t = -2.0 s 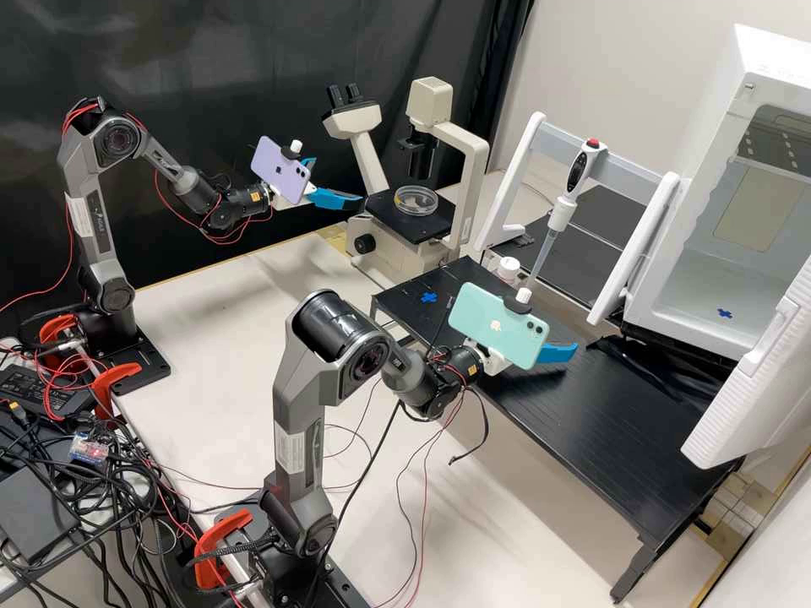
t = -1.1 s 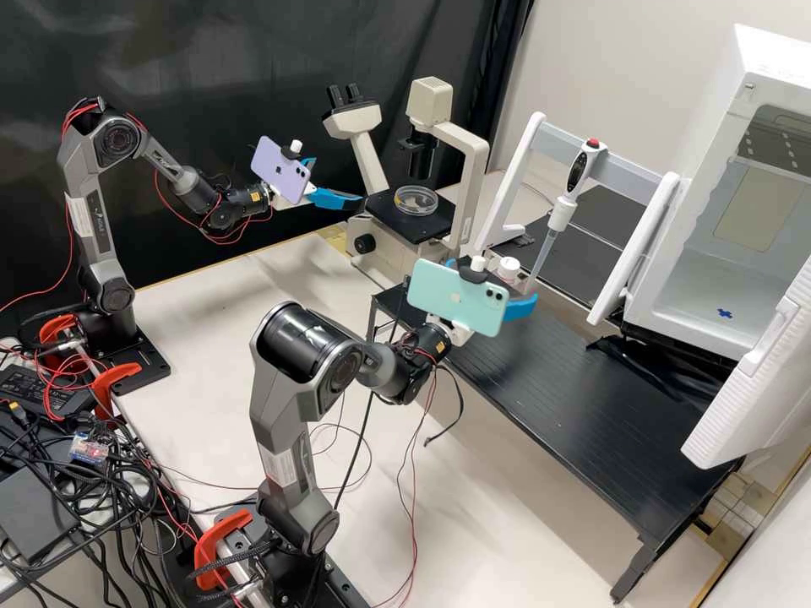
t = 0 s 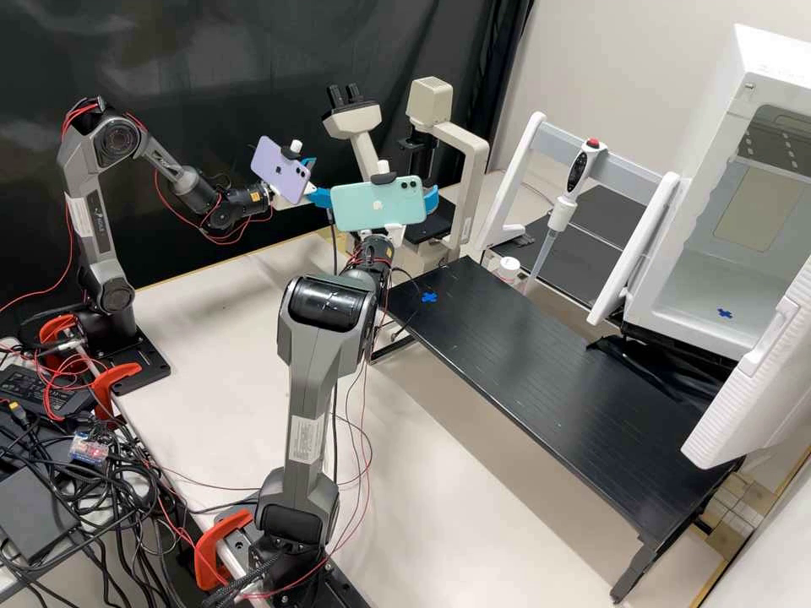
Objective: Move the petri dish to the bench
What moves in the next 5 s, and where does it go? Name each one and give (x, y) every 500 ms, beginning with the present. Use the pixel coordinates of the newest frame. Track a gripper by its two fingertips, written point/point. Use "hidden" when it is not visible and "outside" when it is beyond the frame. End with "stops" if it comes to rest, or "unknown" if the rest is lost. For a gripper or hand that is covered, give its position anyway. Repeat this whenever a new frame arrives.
robot's right gripper: (440, 190)/(360, 192) (451, 191)/(374, 187) (455, 195)/(382, 189) (451, 201)/(378, 193) (437, 214)/(404, 208) (451, 225)/(381, 211) (446, 209)/(374, 198) (420, 216)/(387, 209) stops

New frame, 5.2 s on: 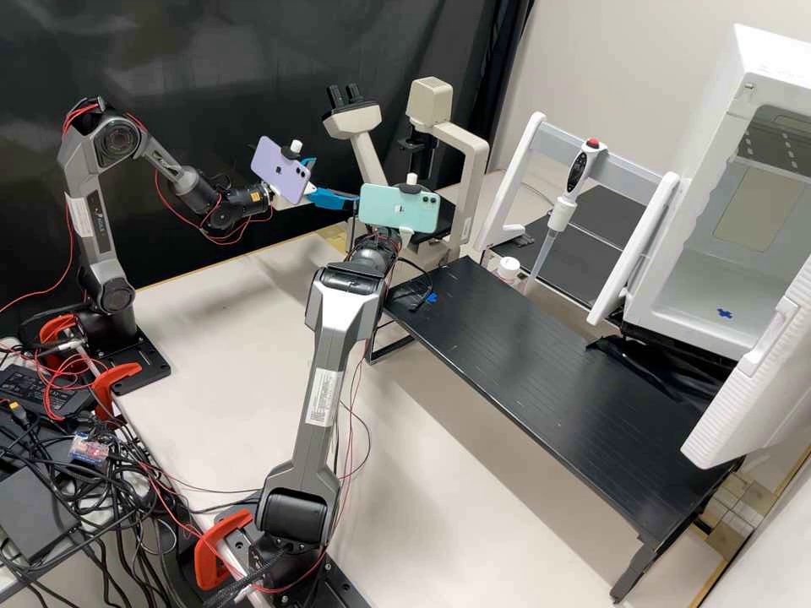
clear petri dish: hidden hidden hidden hidden hidden hidden (428, 282) (446, 292) stops
robot's right gripper: (426, 221)/(393, 213) (428, 222)/(395, 215) (430, 218)/(395, 211) (437, 227)/(401, 218) (439, 245)/(401, 237) (440, 285)/(402, 276) (450, 307)/(412, 296) (468, 306)/(429, 295) (473, 303)/(435, 291) (488, 317)/(406, 291) (485, 310)/(401, 285)

